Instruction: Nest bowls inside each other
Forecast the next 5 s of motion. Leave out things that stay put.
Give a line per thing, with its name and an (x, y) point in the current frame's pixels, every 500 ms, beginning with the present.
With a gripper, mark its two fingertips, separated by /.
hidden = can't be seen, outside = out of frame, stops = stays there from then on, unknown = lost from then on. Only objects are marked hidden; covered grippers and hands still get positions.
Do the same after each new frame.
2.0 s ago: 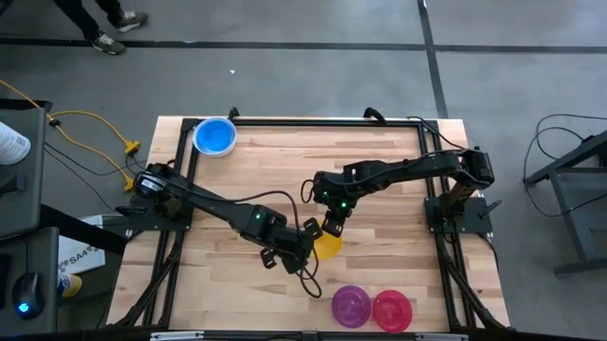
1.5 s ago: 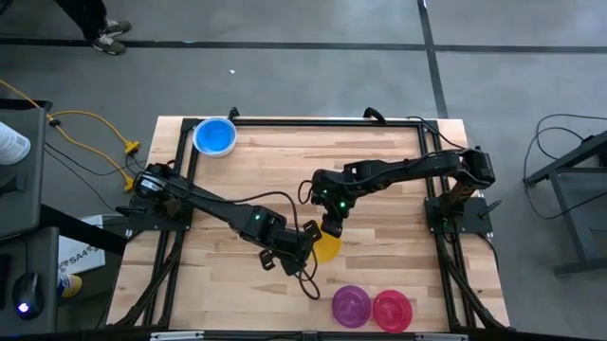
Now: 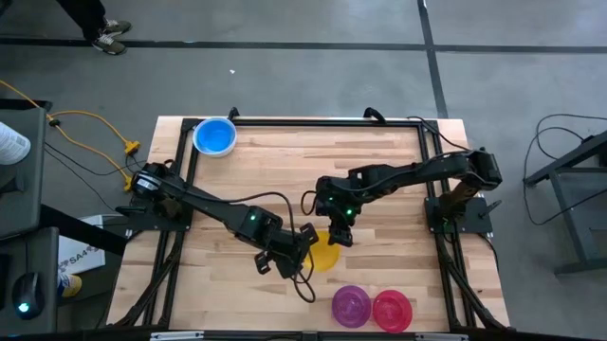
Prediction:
yellow bowl: (321, 251) (314, 239) (303, 202) (289, 187) (272, 182) (259, 174) (246, 159) (228, 142) hidden hidden hidden
robot's left gripper: (301, 253)/(301, 253) (299, 250)/(299, 250) (293, 216)/(293, 216) (284, 201)/(284, 201) (272, 198)/(272, 198) (258, 188)/(258, 188) (249, 174)/(249, 174) (240, 156)/(240, 156) (232, 153)/(232, 153) (222, 146)/(222, 146) (219, 141)/(219, 141)
robot's right gripper: (329, 246)/(330, 240) (333, 238)/(333, 232) (344, 255)/(343, 248) (348, 267)/(348, 258) (349, 263)/(350, 253) (348, 261)/(350, 251) (348, 259)/(350, 250) (350, 263)/(352, 254) stops

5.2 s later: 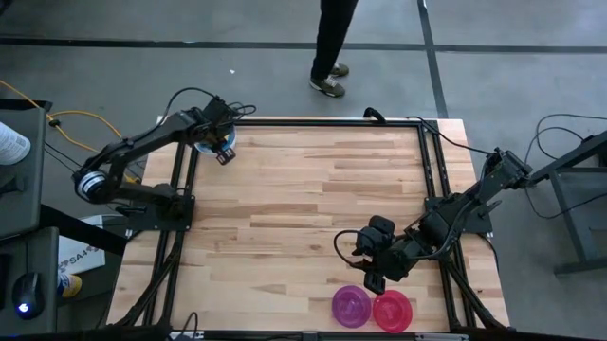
robot's left gripper: (221, 142)/(221, 142) (221, 140)/(221, 140) (220, 143)/(220, 143) (220, 148)/(220, 148) (221, 143)/(224, 146) (222, 145)/(225, 148) (229, 137)/(232, 141) (236, 147)/(239, 151) (272, 196)/(271, 202) (276, 217)/(275, 223) (279, 232)/(279, 239)
robot's right gripper: (352, 265)/(353, 255) (352, 265)/(353, 255) (353, 267)/(354, 257) (353, 267)/(354, 257) (353, 266)/(354, 257) (353, 266)/(354, 257) (352, 265)/(354, 256) (352, 264)/(353, 254) (365, 261)/(370, 253) (390, 289)/(392, 279) (400, 301)/(400, 291)

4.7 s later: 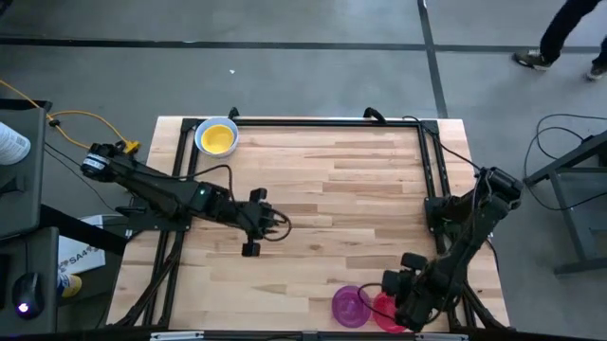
red bowl: (392, 311) (392, 311) (392, 311) (392, 311) (392, 311) (392, 311) (391, 311) (390, 308) (386, 287) (360, 263) (354, 255)
robot's left gripper: (278, 225)/(278, 231) (279, 233)/(278, 240) (278, 233)/(278, 239) (278, 234)/(278, 240) (278, 234)/(278, 240) (278, 234)/(278, 240) (278, 234)/(278, 240) (277, 236)/(277, 242) (277, 239)/(275, 246) (280, 242)/(278, 248) (288, 250)/(285, 256)
robot's right gripper: (397, 296)/(399, 287) (399, 300)/(399, 290) (390, 293)/(390, 283) (387, 293)/(387, 284) (386, 293)/(387, 283) (386, 291)/(387, 285) (387, 289)/(387, 289) (392, 289)/(392, 289) (394, 267)/(394, 267) (366, 246)/(366, 246) (358, 236)/(358, 236)

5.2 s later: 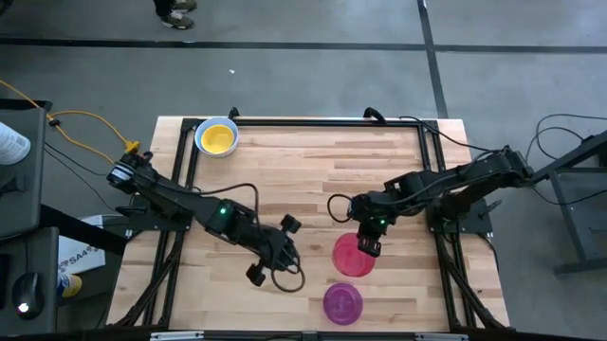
red bowl: (354, 255) (352, 257) (345, 254) (339, 251) (332, 248) (330, 249) (328, 249) (327, 251) (325, 255) (320, 253) (308, 233)
robot's left gripper: (297, 257)/(293, 263) (311, 263)/(307, 268) (311, 267)/(307, 272) (313, 261)/(309, 266) (313, 261)/(309, 266) (317, 253)/(313, 258) (313, 257)/(313, 258) (313, 259)/(313, 259) (307, 259)/(307, 259) (305, 260)/(305, 260) (296, 252)/(296, 252)
robot's right gripper: (358, 236)/(358, 236) (355, 239)/(355, 239) (340, 252)/(340, 252) (338, 240)/(338, 240) (336, 230)/(336, 230) (331, 232)/(331, 232) (329, 232)/(329, 232) (327, 236)/(327, 236) (323, 243)/(324, 238) (331, 251)/(331, 245) (346, 254)/(347, 247)

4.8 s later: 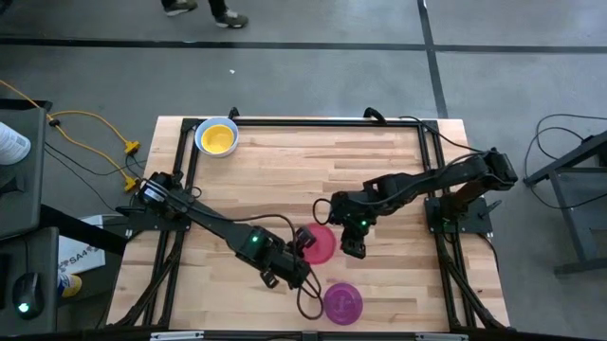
red bowl: (316, 243) (296, 217) (256, 170) (223, 144) (218, 134) stops
robot's left gripper: (303, 257)/(303, 257) (288, 233)/(288, 233) (258, 187)/(258, 187) (230, 156)/(230, 156) (226, 144)/(226, 144) (227, 144)/(227, 144) (228, 145)/(229, 147) (227, 142)/(229, 145) (246, 166)/(247, 170) (263, 217)/(263, 222) (261, 227)/(260, 232)
robot's right gripper: (341, 249)/(342, 242) (355, 271)/(356, 264) (359, 286)/(360, 278) (354, 287)/(355, 278) (353, 288)/(354, 280) (353, 288)/(354, 280) (357, 293)/(357, 284) (356, 293)/(357, 284) (353, 283)/(355, 275) (355, 283)/(358, 276) (354, 293)/(356, 290)

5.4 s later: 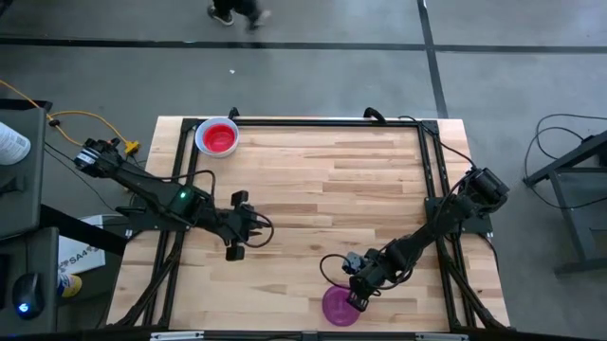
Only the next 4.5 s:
purple bowl: (341, 305) (341, 305) (341, 305) (342, 305) (344, 302) (342, 290) (332, 267) (320, 253) (315, 247) (315, 244)
robot's left gripper: (262, 227)/(262, 233) (262, 228)/(261, 233) (262, 228)/(261, 233) (262, 229)/(262, 234) (262, 229)/(261, 234) (262, 230)/(261, 235) (267, 263)/(265, 268) (281, 260)/(278, 265) (290, 251)/(287, 255) (291, 255)/(288, 259)
robot's right gripper: (353, 290)/(355, 287) (353, 289)/(354, 286) (352, 291)/(353, 286) (350, 294)/(354, 287) (352, 291)/(352, 291) (353, 271)/(353, 271) (337, 251)/(337, 251) (328, 236)/(328, 236) (320, 230)/(320, 230) (318, 229)/(318, 229)

